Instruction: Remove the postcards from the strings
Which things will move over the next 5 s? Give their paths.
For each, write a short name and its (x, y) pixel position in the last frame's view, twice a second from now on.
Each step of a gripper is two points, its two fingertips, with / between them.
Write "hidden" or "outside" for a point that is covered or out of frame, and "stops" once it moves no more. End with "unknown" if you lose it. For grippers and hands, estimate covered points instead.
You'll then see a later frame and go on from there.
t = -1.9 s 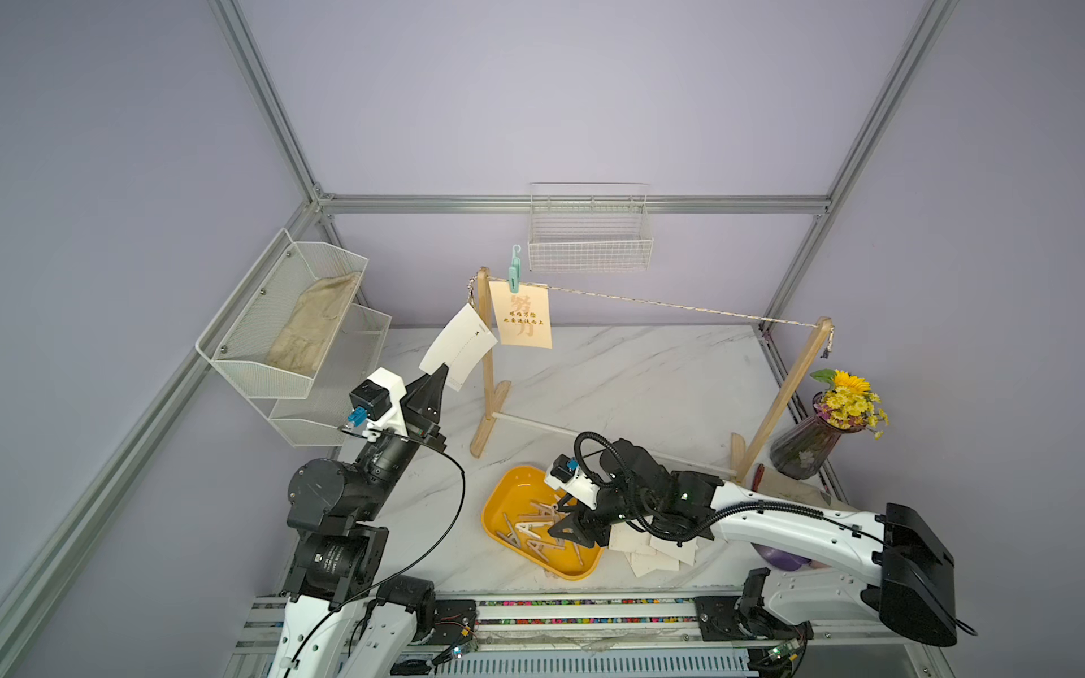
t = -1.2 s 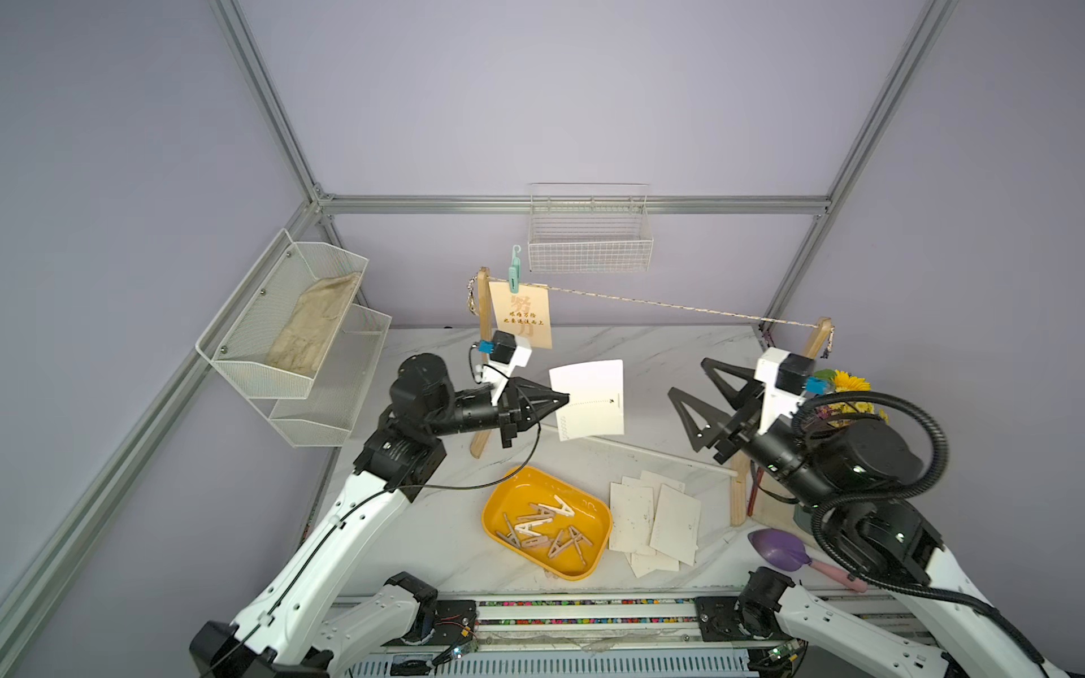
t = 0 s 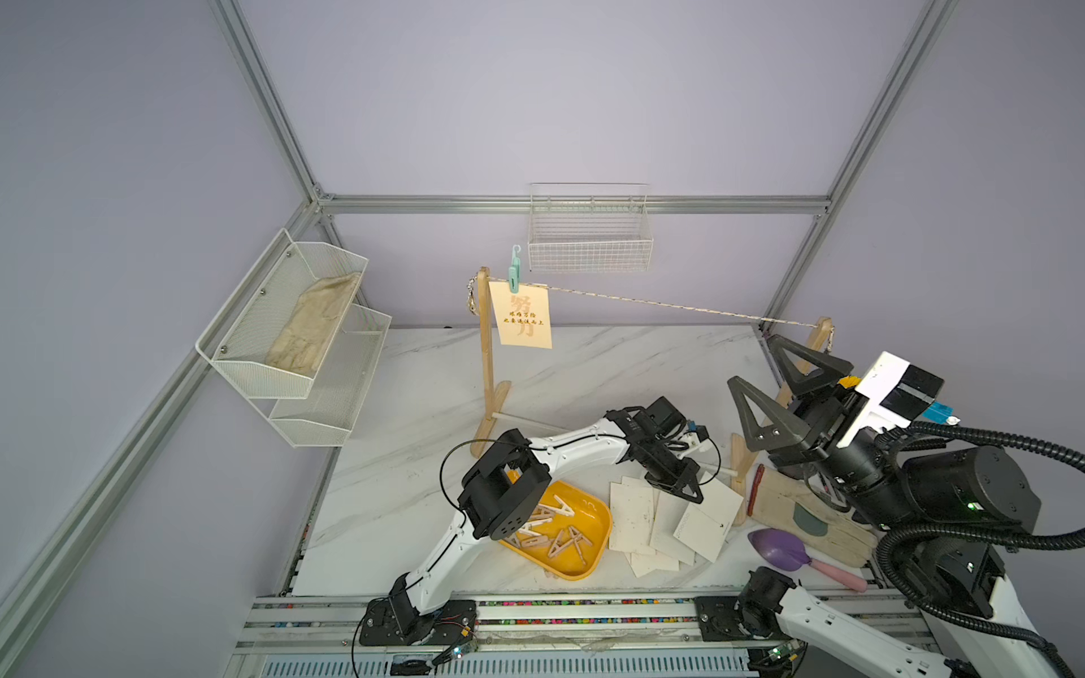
robot's left gripper: (701, 501)/(702, 501) (703, 496)/(706, 497) (678, 465)/(685, 468) (548, 375)/(574, 401) (478, 344)/(505, 359) (500, 340)/(520, 351) (499, 330)/(520, 338) (498, 324)/(520, 332) (510, 324)/(527, 332) (516, 321)/(524, 326) (520, 322)/(523, 323)
robot's right gripper: (727, 375)/(763, 336) (726, 374)/(763, 335) (699, 366)/(738, 327) (569, 306)/(604, 271) (532, 288)/(561, 260) (534, 273)/(555, 249) (533, 274)/(551, 249) (532, 280)/(549, 253) (532, 282)/(548, 255) (532, 285)/(547, 258) (520, 270)/(536, 252)

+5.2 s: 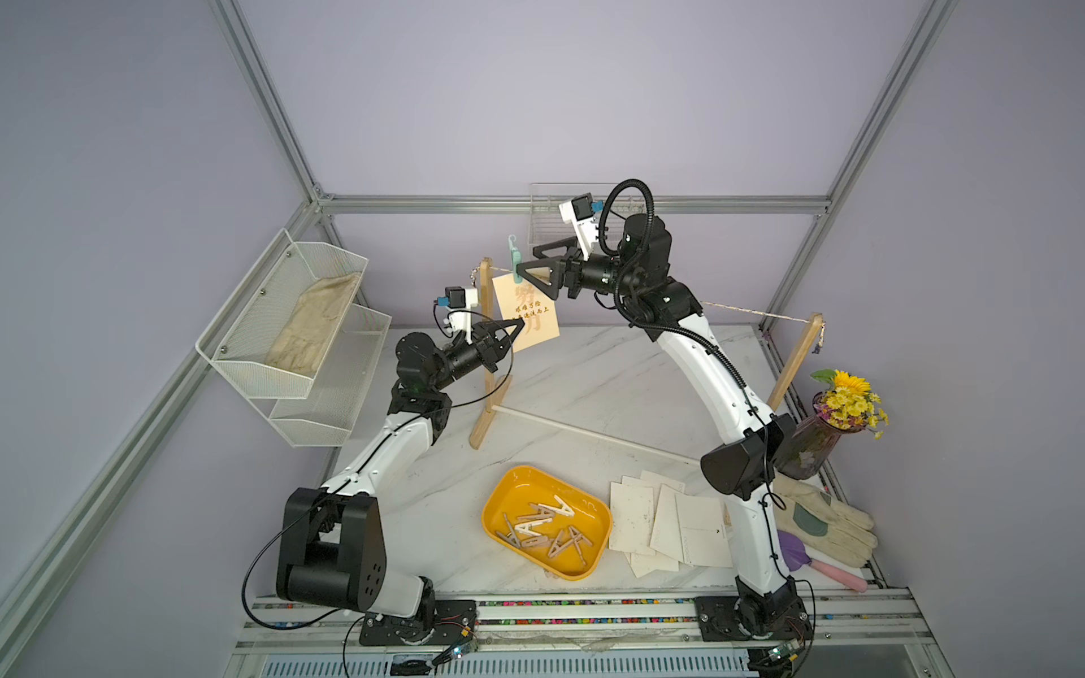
cream postcard with red print: (526, 312) (526, 312) (526, 312) (526, 312) (526, 312) (528, 327) (523, 340) (504, 343) (444, 337) (498, 361) (600, 403)
teal clothespin: (515, 259) (515, 260) (515, 261) (512, 263) (512, 264) (512, 255) (530, 242) (555, 270) (556, 460) (561, 532) (561, 539)
robot's left gripper: (522, 322)/(522, 322) (521, 322)/(522, 322) (522, 323)/(523, 324) (522, 324)/(522, 324) (522, 323)/(522, 324) (524, 341)/(524, 341) (525, 351)/(525, 352) (488, 361)/(489, 363) (434, 359)/(436, 360) (466, 362)/(467, 363) (576, 418)/(577, 420)
robot's right gripper: (518, 267)/(534, 251) (504, 272)/(517, 255) (501, 274)/(512, 256) (500, 271)/(506, 257) (502, 264)/(505, 257) (503, 256)/(507, 248) (513, 227)/(521, 217) (563, 262)/(571, 249) (545, 477)/(549, 465) (547, 487)/(564, 463) (724, 363)/(762, 354)

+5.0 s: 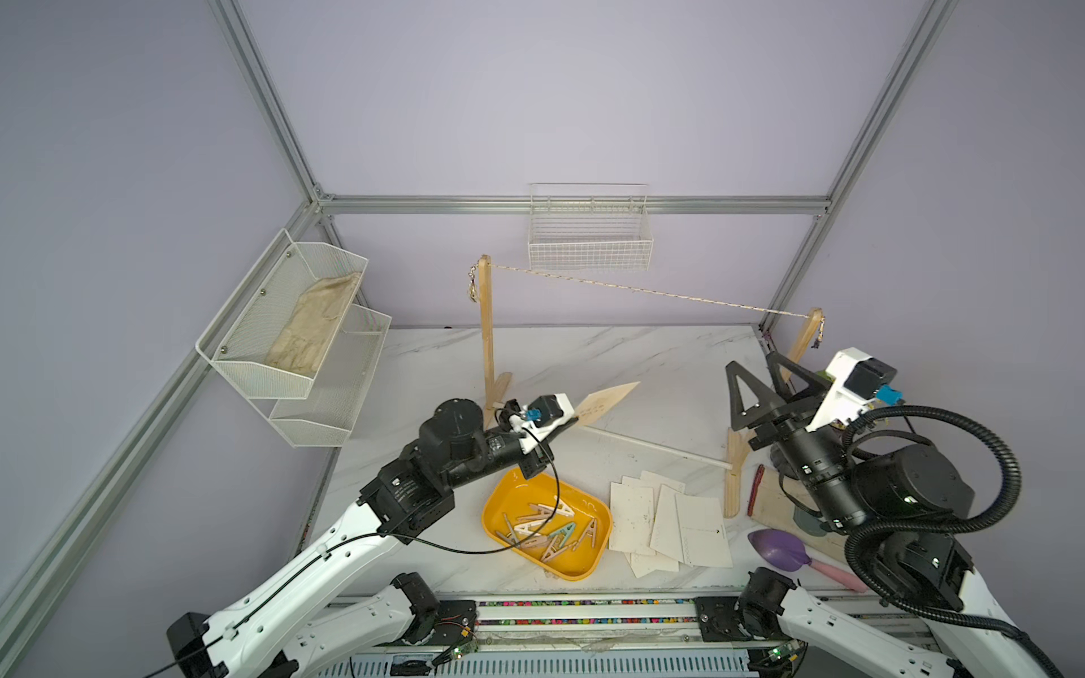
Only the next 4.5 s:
cream postcard with red print: (600, 403) hidden (668, 492) stops
robot's left gripper: (576, 418)/(577, 420) (661, 507)/(661, 509) (667, 498)/(667, 499) (667, 487)/(670, 506) (633, 424)/(655, 460) (415, 383)/(471, 389) (389, 429)/(434, 421) (401, 424)/(444, 417) (406, 416)/(448, 410) (407, 415)/(449, 411)
robot's right gripper: (724, 363)/(762, 354) (757, 345)/(799, 343) (754, 350)/(796, 346) (759, 353)/(801, 347) (724, 362)/(766, 349) (618, 459)/(654, 440) (652, 424)/(691, 415) (663, 424)/(700, 417) (676, 415)/(713, 414) (676, 415)/(713, 414)

